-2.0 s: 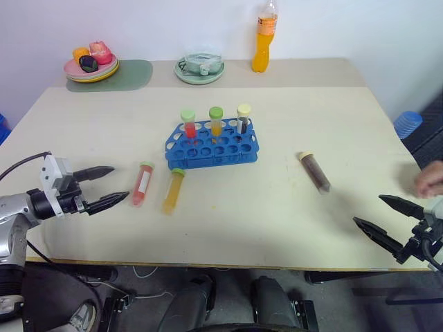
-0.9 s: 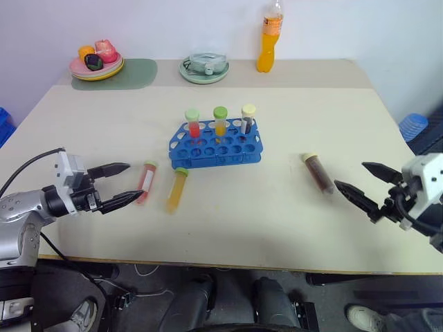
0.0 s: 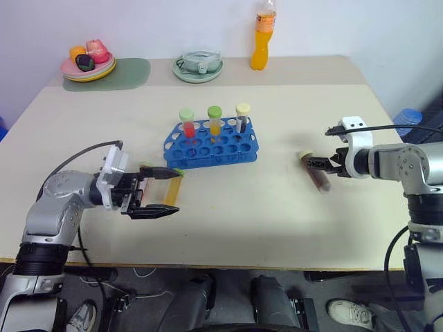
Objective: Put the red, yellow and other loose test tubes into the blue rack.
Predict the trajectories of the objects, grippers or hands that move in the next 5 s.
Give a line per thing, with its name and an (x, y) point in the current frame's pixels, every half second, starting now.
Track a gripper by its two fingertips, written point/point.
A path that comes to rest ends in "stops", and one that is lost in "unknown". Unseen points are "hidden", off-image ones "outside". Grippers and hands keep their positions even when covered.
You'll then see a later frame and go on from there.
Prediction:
brown test tube with cream cap: (315, 172) (314, 172) (312, 172) (276, 157) (237, 123) (234, 126) (230, 129) (230, 139) (235, 141) (242, 140) (243, 140)
yellow test tube with green cap: (173, 191) (173, 191) (172, 191) (171, 192) (170, 192) (166, 193) (163, 194) (163, 194) (165, 192) (169, 191) (169, 191)
red test tube with pale green cap: (142, 184) (141, 184) (140, 184) (139, 185) (139, 185) (134, 186) (130, 187) (130, 187) (133, 187) (137, 185) (138, 184)
left gripper: (183, 174)/(180, 209) (189, 174)/(187, 210) (188, 177)/(187, 212) (183, 176)/(184, 208) (173, 169)/(179, 200) (167, 168)/(175, 198) (163, 168)/(172, 197) (157, 163)/(169, 192) (145, 149)/(167, 167) (130, 154)/(161, 159) (145, 165)/(172, 167)
right gripper: (305, 163)/(325, 159) (296, 165)/(316, 160) (297, 167)/(308, 159) (262, 154)/(275, 145) (226, 114)/(243, 108) (224, 116)/(240, 111) (221, 118)/(237, 114) (219, 131)/(239, 124) (217, 145)/(244, 127) (260, 171)/(284, 148) (271, 183)/(288, 152)

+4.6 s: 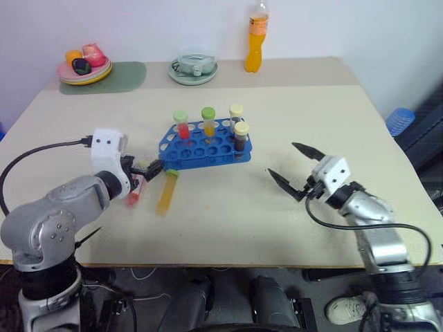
brown test tube with cream cap: (240, 140) (243, 140) (246, 140) (246, 140) (246, 140) (247, 140) (253, 141) stops
yellow test tube with green cap: (167, 192) (170, 191) (171, 190) (168, 190) (167, 182) (194, 147) (210, 124) (227, 131) stops
red test tube with pale green cap: (136, 185) (138, 184) (140, 183) (139, 183) (138, 183) (141, 183) (146, 182) stops
left gripper: (133, 158)/(163, 161) (148, 167)/(174, 168) (160, 175)/(183, 176) (156, 182)/(177, 185) (162, 178)/(175, 178) (196, 142)/(204, 145) (206, 115)/(221, 122) (224, 124)/(238, 130) (223, 125)/(236, 130) (224, 127)/(239, 132) (222, 124)/(235, 130)
right gripper: (268, 168)/(291, 142) (271, 187)/(287, 155) (274, 200)/(284, 164) (272, 196)/(284, 159) (272, 193)/(285, 157) (272, 186)/(286, 151) (278, 177)/(296, 142) (289, 172)/(310, 138) (293, 174)/(315, 139) (292, 172)/(314, 137) (291, 170)/(314, 133)

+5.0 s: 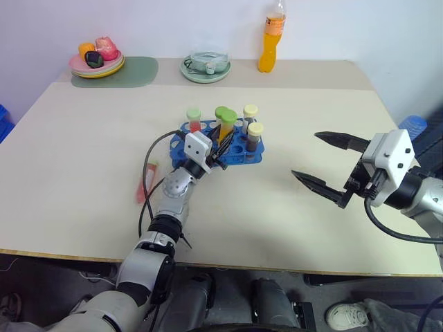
yellow test tube with green cap: (226, 131) (226, 135) (226, 139) (225, 139) (224, 140) (225, 143) (225, 143) (223, 142) (222, 142) (220, 142) (218, 142)
red test tube with pale green cap: (146, 182) (145, 182) (144, 182) (145, 182) (143, 182) (141, 182) (135, 181) (133, 181) (132, 181) (131, 181) (134, 169)
left gripper: (222, 124)/(235, 130) (222, 128)/(235, 134) (221, 133)/(235, 138) (221, 133)/(234, 138) (218, 131)/(234, 139) (201, 120)/(225, 133) (143, 119)/(166, 118) (124, 155)/(139, 160) (126, 168)/(149, 171) (124, 175)/(144, 176) (133, 163)/(142, 164)
right gripper: (291, 170)/(314, 133) (294, 175)/(317, 140) (297, 181)/(320, 147) (299, 189)/(322, 161) (299, 194)/(323, 168) (296, 199)/(320, 173) (291, 205)/(313, 178) (279, 210)/(297, 183) (279, 210)/(297, 183) (279, 208)/(298, 181) (278, 203)/(296, 177)

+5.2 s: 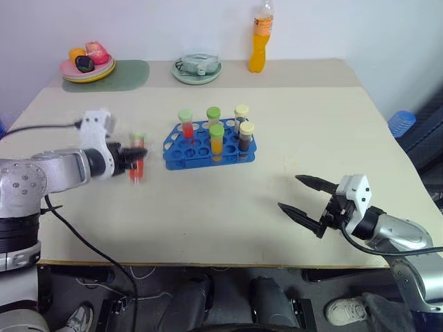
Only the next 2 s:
red test tube with pale green cap: (137, 158) (181, 132) (199, 130) (197, 137) (196, 141)
left gripper: (143, 149)/(148, 151) (179, 124)/(192, 126) (194, 123)/(210, 127) (192, 129)/(207, 133) (190, 134)/(206, 138)
right gripper: (278, 203)/(295, 176) (290, 205)/(311, 180) (297, 203)/(321, 179) stops

